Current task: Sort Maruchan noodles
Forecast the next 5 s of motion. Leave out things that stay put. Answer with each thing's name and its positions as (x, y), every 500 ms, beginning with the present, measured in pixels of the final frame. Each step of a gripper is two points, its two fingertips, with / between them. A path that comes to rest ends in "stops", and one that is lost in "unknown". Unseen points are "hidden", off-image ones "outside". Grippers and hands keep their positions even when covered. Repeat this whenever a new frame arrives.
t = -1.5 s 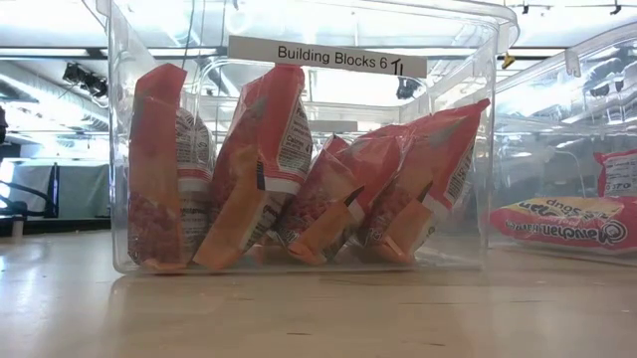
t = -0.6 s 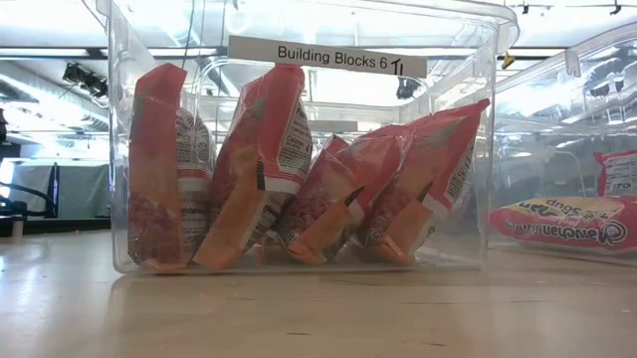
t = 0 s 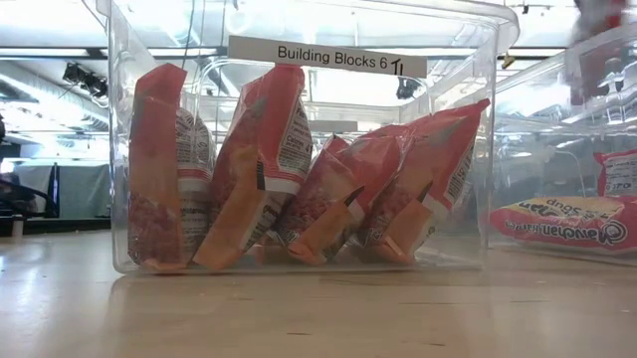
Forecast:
clear plastic bin: (569, 149) (574, 148) (579, 148) (582, 147) (582, 147) (571, 145) (571, 145) (575, 145) stops
pink and yellow Maruchan noodle packet: (571, 222) (580, 222) (588, 223) (592, 223) (591, 223) (578, 223) (578, 223) (581, 224) (589, 225) (594, 214) (586, 163)
robot's right gripper: (624, 8)/(590, 13) outside/(620, 103) outside outside outside/(634, 100) outside/(620, 192) outside/(598, 139) outside/(594, 147) outside/(614, 164) outside outside

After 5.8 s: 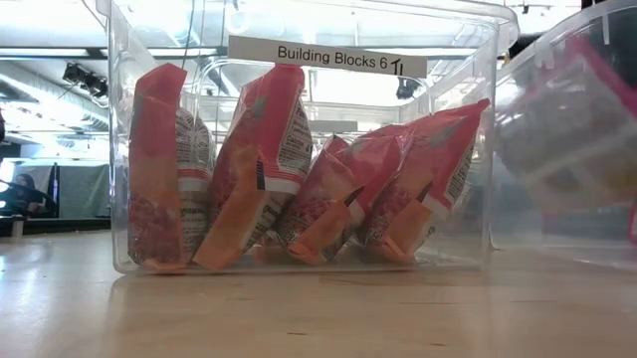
pink and yellow Maruchan noodle packet: (572, 129) (560, 174) (558, 180) stops
pink Maruchan noodle packet: hidden hidden hidden hidden hidden hidden hidden hidden hidden (294, 12) (324, 17)
robot's left gripper: outside outside outside outside outside outside outside outside outside outside (358, 24)/(358, 25)
robot's right gripper: (573, 126)/(570, 126) (573, 186)/(566, 185) (582, 155)/(537, 148) (554, 46)/(513, 46) outside outside outside outside outside outside outside

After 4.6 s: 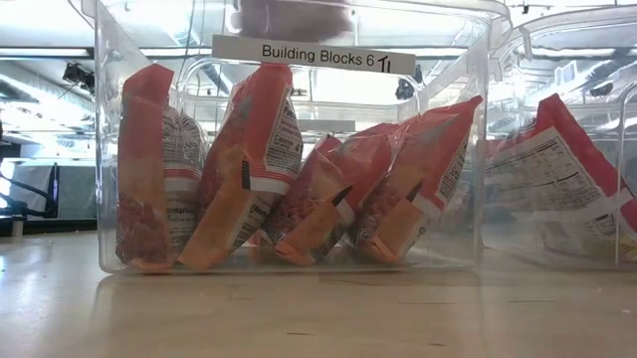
pink Maruchan noodle packet: (294, 12) (329, 18) (364, 24) hidden hidden (606, 27) (621, 116) (631, 171) (631, 176) (631, 177) hidden
robot's left gripper: (269, 0)/outside (358, 25)/(358, 26) (359, 14)/(359, 15) outside outside outside outside outside outside outside (293, 10)/outside
robot's right gripper: outside outside/(381, 3) (368, 17)/(369, 34) (365, 20)/(365, 30) outside outside outside outside outside outside outside

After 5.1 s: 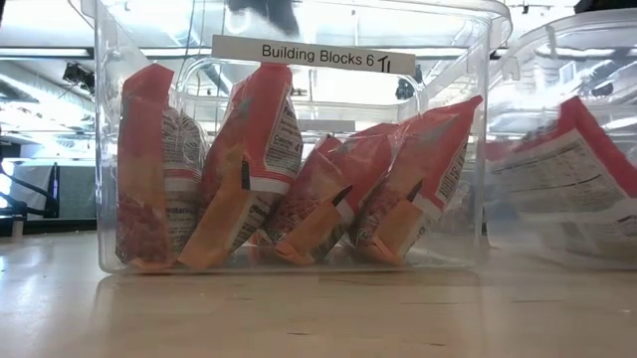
clear plastic bin with Building Blocks label: (293, 133) (293, 133) (293, 133) (290, 132) (287, 133) (284, 143) (282, 150) stops
clear plastic bin: (567, 142) (569, 142) (549, 157) stops
pink and yellow Maruchan noodle packet: (571, 180) (575, 180) (533, 191) stops
robot's left gripper: (299, 42)/(306, 16) (289, 96)/(293, 88) (284, 110)/(284, 110) (266, 95)/(272, 90) (256, 138)/(262, 139) (278, 93)/(288, 87) (281, 25)/(282, 20) outside outside outside (152, 13)/(148, 8)
robot's right gripper: outside outside outside (635, 15)/(580, 51) (547, 8)/(506, 42) (472, 2)/(448, 29) outside outside outside outside outside

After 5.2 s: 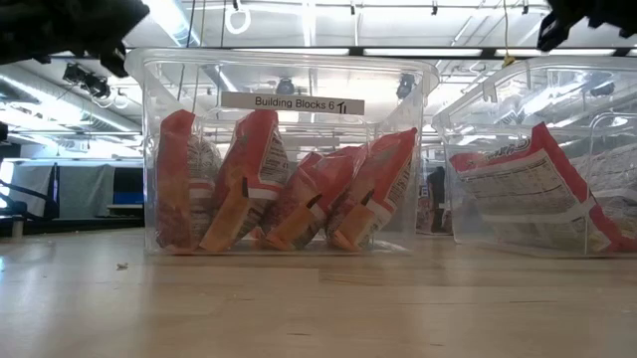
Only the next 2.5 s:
robot's left gripper: (157, 18)/(154, 13) (160, 83)/(156, 79) stops
robot's right gripper: outside (509, 29)/(503, 36) (507, 36)/(501, 43) stops

